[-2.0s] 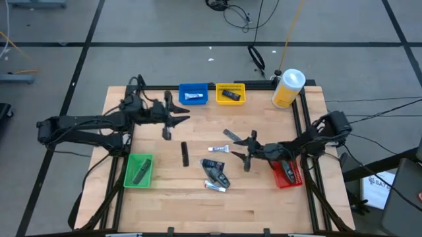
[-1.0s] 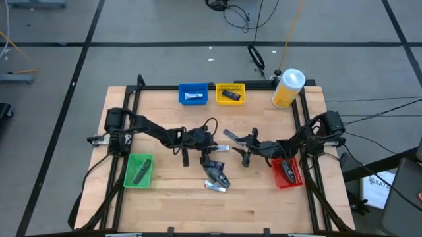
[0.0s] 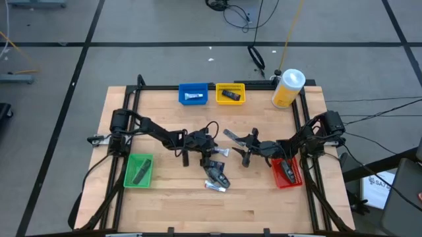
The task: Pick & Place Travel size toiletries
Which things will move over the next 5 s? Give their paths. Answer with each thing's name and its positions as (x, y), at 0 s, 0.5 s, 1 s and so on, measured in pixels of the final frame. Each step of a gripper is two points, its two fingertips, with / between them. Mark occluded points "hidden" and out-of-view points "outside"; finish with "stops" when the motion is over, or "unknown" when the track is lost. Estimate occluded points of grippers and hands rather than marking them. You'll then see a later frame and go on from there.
small white toothpaste tube: (220, 151) (211, 132) (202, 114) (194, 95) (193, 97) stops
robot's left gripper: (219, 146)/(219, 152) (212, 133)/(212, 135) (189, 91)/(190, 93) (191, 94)/(192, 97) (194, 93)/(195, 98) (197, 88)/(200, 95) (213, 127)/(213, 135) (226, 139)/(226, 139) (233, 141)/(233, 141) stops
robot's right gripper: (232, 147)/(234, 140) (232, 147)/(234, 140) (232, 147)/(234, 140) (232, 147)/(234, 140) (232, 147)/(234, 140) (232, 147)/(234, 140) (233, 143)/(236, 137) (240, 140)/(242, 135) (231, 146)/(234, 140) (238, 147)/(240, 142) (241, 142)/(242, 142)

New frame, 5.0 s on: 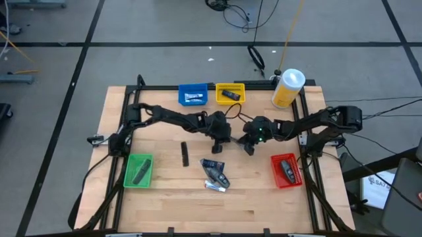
gray wrapped folding comb: (233, 140) (231, 139) (229, 138) (228, 138) (224, 137) hidden hidden hidden hidden hidden hidden
robot's left gripper: (231, 139)/(231, 140) (230, 126)/(229, 130) (232, 131)/(231, 141) (230, 137)/(230, 138) (223, 133)/(223, 134) (188, 121)/(188, 122) (148, 147)/(148, 147) (143, 175)/(144, 175) (141, 174)/(143, 174) (134, 166)/(141, 166) (161, 139)/(165, 142)
robot's right gripper: (241, 142)/(242, 142) (236, 138)/(236, 137) (234, 138)/(234, 138) (234, 138)/(234, 138) (230, 141)/(230, 136) (228, 145)/(230, 136) (226, 147)/(228, 139) (224, 141)/(226, 133) (224, 133)/(227, 125) stops

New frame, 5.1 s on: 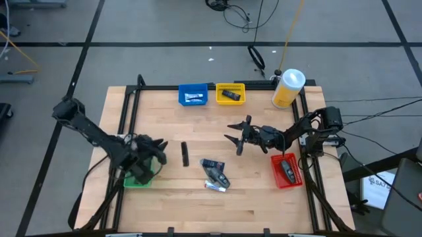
dark navy tube: (213, 165) (213, 165) (213, 165) (213, 165) (215, 164) (218, 156) (219, 124) (221, 98) (223, 91) (226, 94) (229, 94)
robot's left gripper: (165, 139)/(168, 142) (183, 133)/(186, 136) (210, 143)/(210, 148) (214, 157)/(210, 168) (212, 159)/(211, 167) (215, 154)/(215, 159) (214, 123)/(214, 128) (221, 87)/(222, 92) (218, 86)/(218, 91) (223, 88)/(222, 94) (223, 81)/(223, 91)
robot's right gripper: (224, 134)/(227, 126) (224, 138)/(227, 129) (225, 148)/(225, 139) (225, 148)/(226, 140) (225, 148)/(226, 140) (226, 147)/(227, 139) (241, 139)/(244, 132) (241, 138)/(244, 131) (241, 141)/(243, 134) stops

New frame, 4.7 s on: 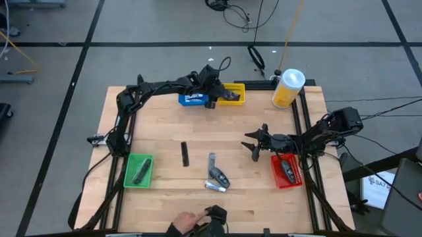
small white toothpaste tube: (215, 187) (215, 187) (215, 187) (215, 187) (215, 187) (215, 187) (215, 187) (215, 194) (216, 187) (220, 176) (219, 169)
dark gray deodorant stick: (220, 178) (220, 178) (220, 178) (220, 178) (220, 178) (220, 178) (220, 176) (221, 169) stops
robot's left gripper: (223, 87)/(222, 95) (222, 77)/(223, 88) (209, 99)/(210, 110) (198, 132)/(198, 143) (201, 149)/(201, 160) (206, 153)/(206, 164) (209, 151)/(210, 162) (209, 153)/(210, 163) (213, 163)/(213, 175) (215, 172)/(214, 185) (219, 163)/(220, 173)
robot's right gripper: (241, 142)/(243, 135) (241, 142)/(243, 135) (241, 148)/(243, 141) (233, 156)/(233, 147) (214, 188)/(212, 178) (209, 178)/(211, 163) (219, 199)/(214, 185) (217, 194)/(216, 187) (217, 185)/(217, 182) (223, 174)/(223, 171) (221, 171)/(221, 168)

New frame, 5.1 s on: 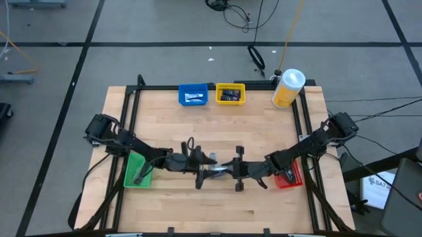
small white toothpaste tube: (219, 168) (218, 167) (204, 135) (191, 103) (190, 92) (195, 96) stops
robot's left gripper: (219, 163)/(220, 172) (219, 167)/(219, 168) (208, 148)/(208, 149) (188, 96)/(189, 97) (193, 91)/(193, 92) (194, 95)/(195, 97) (195, 93)/(196, 95) (206, 141)/(206, 144) (209, 166)/(209, 169) stops
robot's right gripper: (221, 169)/(221, 166) (221, 168)/(221, 164) (233, 167)/(234, 154) (233, 166)/(234, 154) (233, 166)/(234, 154) (233, 166)/(234, 154) (233, 166)/(234, 154) (231, 170)/(232, 159) (223, 177)/(222, 163) (220, 179)/(218, 167) (221, 174)/(220, 166)

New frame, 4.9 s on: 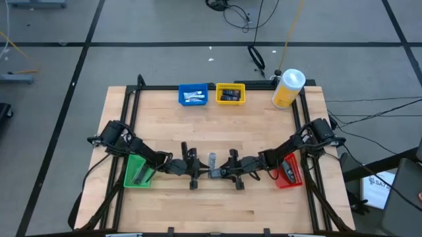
dark gray deodorant stick: (222, 172) (237, 162) hidden hidden hidden (280, 173) stops
gray wrapped folding comb: (212, 166) (212, 166) (212, 166) (212, 166) (212, 166) (212, 166) (212, 166) (212, 166) (212, 166) (213, 166) (222, 156)
robot's left gripper: (211, 168)/(211, 171) (211, 168)/(211, 171) (211, 168)/(212, 171) (211, 168)/(211, 171) (212, 168)/(212, 170) (212, 168)/(212, 170) (212, 168)/(212, 170) (200, 155)/(201, 158) (199, 150)/(200, 152) (211, 155)/(212, 157) (214, 156)/(214, 158)
robot's right gripper: (220, 177)/(219, 168) (234, 166)/(236, 158) (284, 174)/(289, 166) (288, 172)/(295, 167) (280, 171)/(287, 165) (277, 168)/(286, 161) (255, 166)/(257, 157) (231, 163)/(232, 153) (214, 179)/(213, 171) (215, 177)/(214, 176) (227, 158)/(227, 158)

